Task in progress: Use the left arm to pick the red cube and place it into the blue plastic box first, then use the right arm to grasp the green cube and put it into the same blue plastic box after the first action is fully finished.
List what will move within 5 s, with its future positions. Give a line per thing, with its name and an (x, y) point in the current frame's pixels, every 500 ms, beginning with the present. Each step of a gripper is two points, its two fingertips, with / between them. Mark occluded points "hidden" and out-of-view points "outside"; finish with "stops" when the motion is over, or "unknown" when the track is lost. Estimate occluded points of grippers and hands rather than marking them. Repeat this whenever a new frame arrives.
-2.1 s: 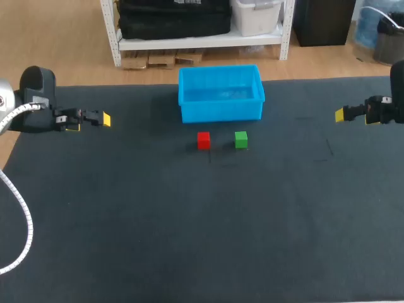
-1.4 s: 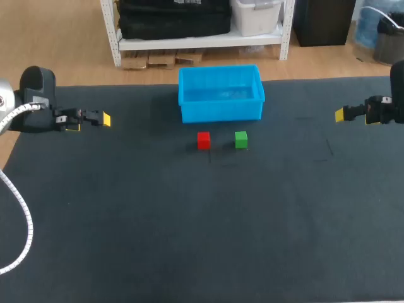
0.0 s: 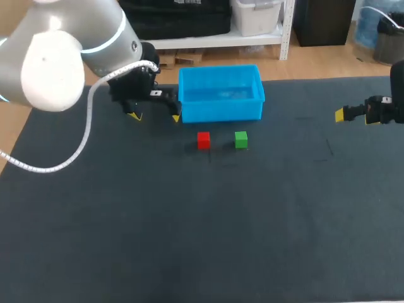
robot's left gripper: (139, 117)/(174, 119) (139, 118)/(174, 119) (156, 113)/(192, 112) (174, 116)/(209, 115) (176, 118)/(210, 117) (180, 127)/(214, 127) (180, 135)/(214, 133) (181, 138)/(214, 135) (181, 142)/(214, 139) (182, 144)/(214, 142) (190, 143)/(209, 143)

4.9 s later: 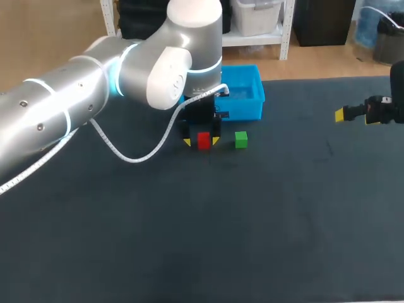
red cube: (203, 141) (203, 137) (203, 133) (202, 118) (201, 104) (198, 97) (192, 93) (189, 89) (194, 81) (199, 80) (202, 87)
robot's left gripper: (188, 143)/(210, 142) (194, 143)/(206, 143) (195, 139)/(206, 139) (195, 121)/(207, 121) (194, 107)/(206, 107) (192, 95)/(204, 97) (186, 92)/(197, 94) (184, 88)/(195, 90) (189, 81)/(200, 83) (196, 79)/(205, 81) (198, 86)/(208, 87)

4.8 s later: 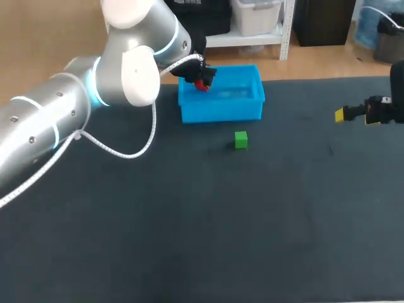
red cube: (202, 84) (203, 91) (203, 99) (204, 104) stops
robot's left gripper: (198, 84)/(208, 86) (200, 88)/(209, 90) (199, 91)/(211, 93) (194, 83)/(221, 88) (192, 73)/(220, 79) (175, 81)/(205, 88) (152, 107)/(182, 116) (134, 131)/(162, 141) (131, 133)/(158, 144) (131, 130)/(157, 141) (131, 130)/(158, 140)
robot's right gripper: (337, 119)/(365, 121) (337, 119)/(365, 121) (337, 119)/(365, 121) (337, 119)/(365, 121) (337, 119)/(365, 121) (337, 119)/(365, 121) (337, 119)/(365, 121) (337, 119)/(365, 121) (337, 119)/(365, 121) (336, 119)/(365, 121) (309, 116)/(339, 112)

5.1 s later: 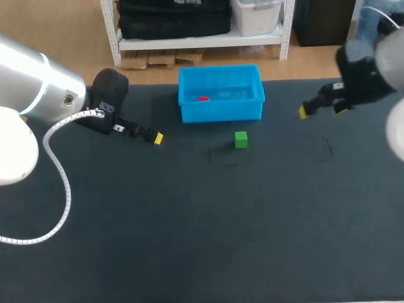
robot's right gripper: (301, 117)/(332, 112) (274, 122)/(308, 114) (273, 122)/(308, 113) (260, 125)/(298, 122) (244, 131)/(280, 129) (236, 136)/(270, 134) (226, 142)/(259, 138) (227, 140)/(258, 135) (228, 142)/(259, 137) (233, 143)/(254, 140) (238, 142)/(249, 141)

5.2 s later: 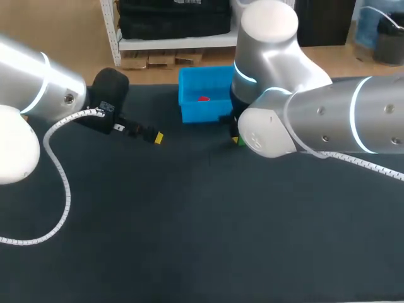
green cube: (244, 137) (243, 119) (246, 92) (249, 91) (251, 93) (245, 88) (240, 81) (238, 78) (238, 80) (237, 84) (236, 91)
robot's right gripper: (238, 141)/(249, 139) (235, 124)/(247, 123) (237, 97)/(249, 96) (240, 94)/(251, 94) (242, 95)/(253, 96) (238, 89)/(250, 90) (232, 83)/(243, 83) (230, 79)/(241, 79) (231, 83)/(241, 83) (231, 85)/(241, 85) (231, 87)/(241, 87)

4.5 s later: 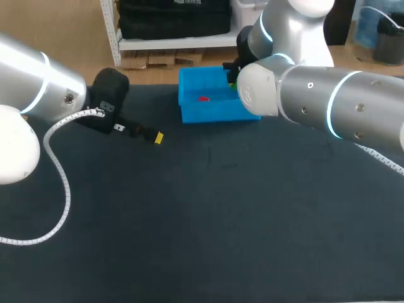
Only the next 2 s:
green cube: (237, 84) (236, 91) (234, 99) stops
robot's right gripper: (231, 85)/(241, 85) (231, 87)/(241, 87) (221, 79)/(249, 80) (225, 74)/(254, 76) (236, 79)/(266, 81)

